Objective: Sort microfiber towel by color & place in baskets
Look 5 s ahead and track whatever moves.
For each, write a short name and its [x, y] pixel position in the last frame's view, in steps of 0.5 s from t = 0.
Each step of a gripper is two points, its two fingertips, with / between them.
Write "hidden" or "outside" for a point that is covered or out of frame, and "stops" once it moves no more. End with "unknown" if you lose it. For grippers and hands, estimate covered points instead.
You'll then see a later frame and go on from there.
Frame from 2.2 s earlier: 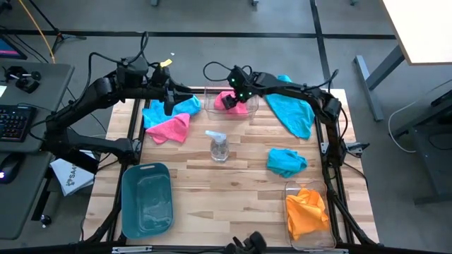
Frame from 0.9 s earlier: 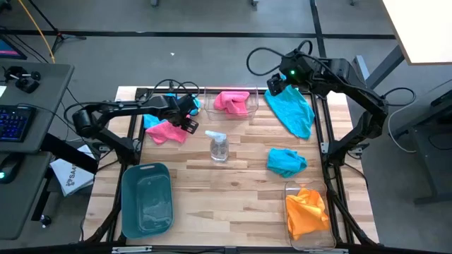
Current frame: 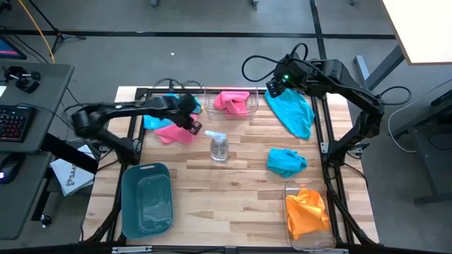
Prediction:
pink towel: [176, 130] [187, 73] [232, 88] [230, 97] stops
robot's left gripper: [191, 125]/[191, 125] [186, 72]/[186, 72] [228, 81]/[228, 81] [227, 100]/[227, 100] [220, 103]/[222, 104] [197, 86]/[202, 89] [214, 113]/[215, 114] [229, 126]/[229, 126] [233, 110]/[233, 110] [233, 111]/[233, 111] [234, 127]/[234, 127]

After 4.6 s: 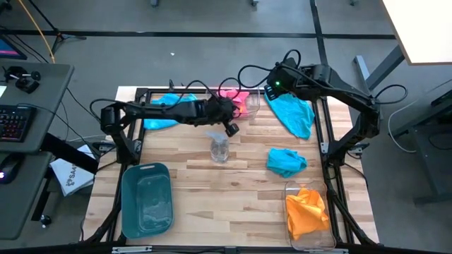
pink towel: [232, 102] [232, 102] [232, 102] [232, 102] [233, 102] [234, 102] [232, 103] [232, 103] [231, 103] [227, 104] [221, 105]
pink towel: [230, 101] [230, 100] [229, 100] [228, 101] [227, 101] [228, 102] [227, 103] [227, 104] [226, 104] [222, 105] [218, 107]
clear plastic basket: [233, 103] [233, 103] [233, 103] [233, 103] [234, 103] [235, 103] [233, 103] [232, 103] [232, 103] [229, 103] [224, 103]
robot's left gripper: [234, 114]/[234, 114] [234, 126]/[234, 126] [233, 111]/[233, 111] [229, 104]/[229, 104] [224, 98]/[224, 98] [226, 103]/[226, 103] [218, 100]/[218, 100] [236, 80]/[236, 80] [237, 100]/[237, 100] [228, 103]/[228, 103] [220, 111]/[220, 111]
robot's right gripper: [276, 82]/[292, 75] [276, 83]/[291, 76] [275, 82]/[291, 76] [275, 83]/[290, 76] [270, 83]/[286, 77] [267, 84]/[281, 78] [264, 83]/[279, 77] [261, 82]/[276, 77] [259, 82]/[273, 78] [255, 87]/[270, 83] [255, 88]/[270, 84]

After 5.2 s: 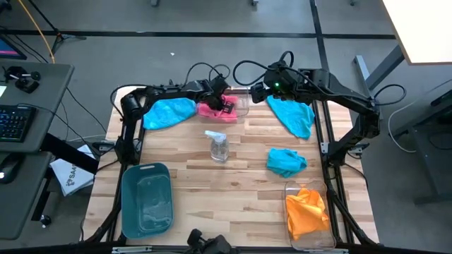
robot's left gripper: [222, 107]/[222, 107] [218, 93]/[218, 93] [206, 119]/[206, 119] [212, 126]/[212, 126] [216, 110]/[216, 110] [213, 119]/[213, 119] [212, 118]/[212, 118] [211, 108]/[211, 108] [212, 112]/[212, 112] [217, 97]/[217, 97] [206, 88]/[206, 88]

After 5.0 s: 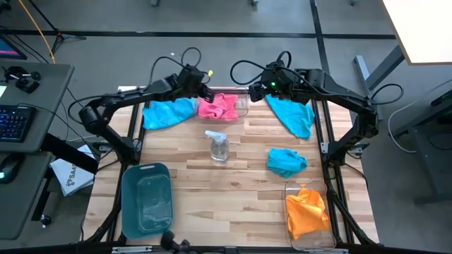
blue towel: [169, 112] [169, 112] [169, 112] [169, 112] [169, 114] [177, 116] [138, 153] [154, 148] [160, 139] [181, 143] [172, 186]
robot's left gripper: [208, 89]/[208, 89] [179, 101]/[179, 101] [168, 121]/[172, 123] [167, 124]/[172, 128] [166, 120]/[166, 120] [160, 106]/[160, 106] [121, 128]/[121, 128] [130, 143]/[130, 143] [139, 130]/[139, 130] [170, 118]/[170, 118] [159, 180]/[159, 180]

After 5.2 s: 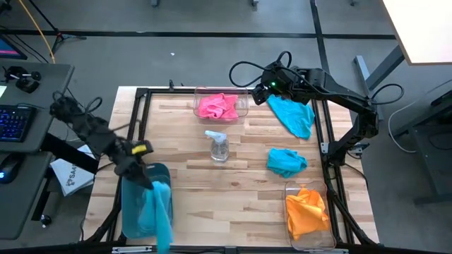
blue towel: [158, 212] [149, 210] [149, 208] [153, 206] stops
blue towel: [291, 109] [291, 109] [291, 109] [291, 109] [291, 109] [291, 109] [291, 109] [283, 112] [270, 117] [256, 122] [222, 136]
robot's left gripper: [153, 189]/[153, 189] [126, 199]/[126, 199] [146, 189]/[146, 189] [147, 183]/[150, 187] [166, 153]/[169, 159] [193, 115]/[197, 121] [193, 111]/[197, 116] [195, 107]/[199, 111] [203, 95]/[205, 100] [184, 75]/[181, 81] [181, 75]/[177, 80]
robot's right gripper: [258, 86]/[272, 78] [258, 86]/[272, 78] [258, 86]/[272, 78] [257, 87]/[271, 79] [258, 87]/[271, 77] [271, 105]/[282, 97] [275, 117]/[286, 113] [279, 126]/[290, 122] [285, 131]/[287, 130] [257, 106]/[257, 106] [221, 128]/[221, 128]

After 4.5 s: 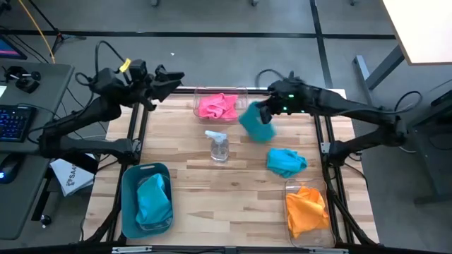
blue towel: [256, 122] [222, 136] [188, 150] [166, 160] [194, 154] [216, 152] [217, 173] [218, 185] [218, 186] [218, 187] [191, 184]
robot's left gripper: [184, 75]/[181, 81] [181, 75]/[177, 80] [156, 81]/[148, 86] [151, 83]/[141, 88] [163, 90]/[155, 95] [181, 116]/[173, 122] [205, 167]/[198, 177] [200, 160]/[193, 171] [205, 170]/[196, 181] [216, 179]/[206, 189] [215, 166]/[215, 166]
robot's right gripper: [257, 106]/[257, 106] [221, 128]/[221, 128] [165, 153]/[165, 153] [151, 168]/[151, 168] [163, 161]/[163, 161] [214, 152]/[214, 152] [207, 168]/[207, 168] [214, 193]/[214, 193] [207, 176]/[207, 176] [203, 161]/[203, 161] [203, 158]/[202, 153]

